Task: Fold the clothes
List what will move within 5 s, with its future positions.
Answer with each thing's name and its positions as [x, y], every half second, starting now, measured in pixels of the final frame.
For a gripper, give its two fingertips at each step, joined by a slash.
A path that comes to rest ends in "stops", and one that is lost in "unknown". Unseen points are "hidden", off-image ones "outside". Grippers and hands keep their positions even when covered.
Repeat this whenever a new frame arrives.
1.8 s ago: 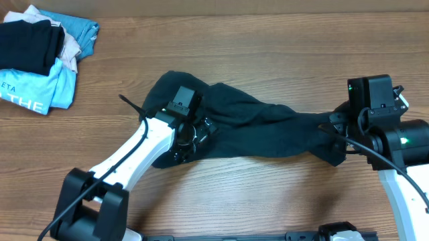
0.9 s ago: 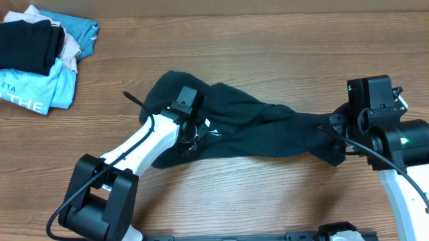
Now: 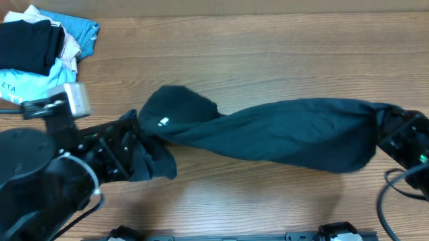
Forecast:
dark teal T-shirt: [258, 134] [278, 141] [268, 132] [258, 123] [246, 103] [230, 101] stops
robot's left gripper: [133, 120]/[133, 120] [102, 118]/[102, 118] outside outside outside [132, 30]/[166, 22] [151, 51]/[200, 45] [110, 150]/[157, 139] [178, 195]/[208, 177] [189, 199]/[215, 180] [194, 190]/[208, 179]
robot's right gripper: [388, 113]/[388, 113] outside outside outside [348, 3]/[348, 3] [326, 11]/[359, 31] [353, 56]/[394, 81] [345, 98]/[386, 121] [324, 100]/[359, 120] [322, 100]/[357, 120] [335, 103]/[368, 126]

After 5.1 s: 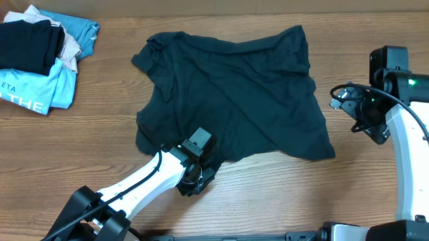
dark teal T-shirt: [229, 100] [229, 100] [229, 100] [229, 100] [230, 103] [232, 111] [233, 117] stops
robot's left gripper: [196, 188]/[206, 180] [198, 185]/[203, 182] [199, 185]/[203, 182] [199, 185]/[202, 182] [193, 194]/[193, 194] [164, 195]/[164, 195] [162, 200]/[162, 200] [171, 192]/[172, 192] [172, 191]/[172, 191] [173, 192]/[173, 192] [165, 185]/[165, 185]
robot's right gripper: [337, 109]/[368, 133] [320, 136]/[343, 162] [320, 139]/[335, 164] [320, 143]/[332, 164] [329, 156]/[329, 156] [350, 145]/[350, 145] [355, 155]/[355, 155] [333, 156]/[351, 177] [332, 164]/[345, 186] [334, 178]/[334, 178] [354, 169]/[354, 169]

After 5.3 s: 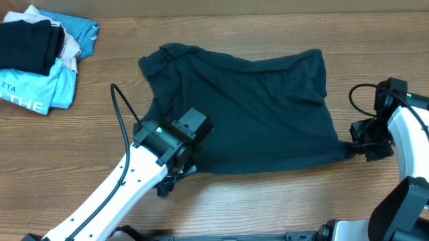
dark teal T-shirt: [234, 115] [234, 110] [233, 107] [232, 106] [231, 106] [231, 106] [231, 106] [231, 106] [231, 106] [227, 105] [214, 109]
robot's left gripper: [168, 174]/[168, 174] [171, 159]/[171, 159] [158, 133]/[160, 132] [167, 109]/[170, 108] [157, 125]/[181, 120] [179, 134]/[197, 129] [148, 127]/[165, 121] [187, 140]/[194, 137] [191, 148]/[194, 148] [175, 149]/[177, 148] [147, 146]/[151, 144]
robot's right gripper: [359, 152]/[359, 152] [339, 116]/[339, 117] [340, 113]/[340, 113] [336, 108]/[337, 109] [333, 101]/[353, 124] [317, 106]/[336, 127] [296, 106]/[317, 122] [290, 120]/[292, 121] [299, 119]/[299, 119] [307, 126]/[307, 126] [314, 136]/[314, 136]

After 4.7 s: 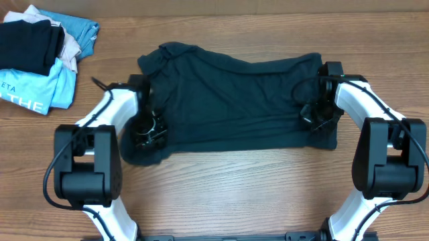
dark teal T-shirt: [225, 104] [208, 112] stops
robot's left gripper: [160, 147]/[163, 146] [131, 144]/[135, 142] [125, 122]/[134, 118] [106, 134]/[137, 119] [116, 156]/[140, 134] [105, 157]/[129, 137] [117, 145]/[119, 144] [115, 132]/[115, 132] [125, 105]/[126, 104] [112, 111]/[137, 95] [138, 114]/[167, 99]
robot's right gripper: [309, 128]/[309, 128] [324, 141]/[325, 141] [329, 127]/[329, 127] [268, 128]/[274, 129] [247, 123]/[266, 129] stops

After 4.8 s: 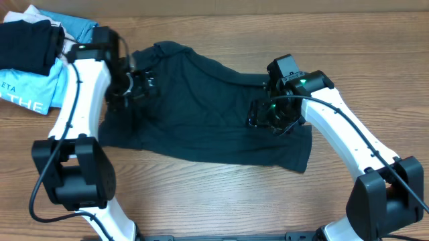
robot's left gripper: [130, 107]/[159, 95] [133, 125]/[159, 105] [139, 133]/[156, 116] [151, 125]/[151, 125] [149, 86]/[157, 81] [149, 102]/[149, 102] [143, 84]/[145, 84] [150, 94]/[151, 94] [135, 94]/[137, 93] [112, 97]/[119, 93] [111, 89]/[115, 87]
robot's right gripper: [247, 125]/[267, 130] [247, 122]/[266, 127] [248, 122]/[268, 126] [248, 122]/[268, 126] [250, 121]/[270, 126] [251, 122]/[271, 126] [253, 130]/[270, 134] [276, 112]/[279, 113] [282, 117]/[285, 118] [292, 117]/[295, 119] [293, 117]/[296, 119]

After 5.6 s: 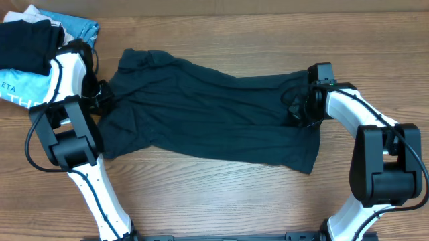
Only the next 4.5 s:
robot's left gripper: [101, 115]/[107, 112] [71, 83]/[86, 74] [126, 61]/[152, 41] [163, 69]/[185, 50] [149, 69]/[167, 48] [158, 61]/[162, 55] [156, 69]/[164, 59] [160, 62]/[160, 62] [160, 62]/[160, 62] [164, 64]/[164, 64]
robot's right gripper: [293, 117]/[296, 120] [292, 120]/[301, 125] [292, 70]/[319, 87] [308, 54]/[328, 74] [304, 61]/[324, 81] [306, 62]/[325, 80] [304, 69]/[322, 86] [304, 64]/[322, 82] [302, 69]/[311, 80] [315, 75]/[315, 75]

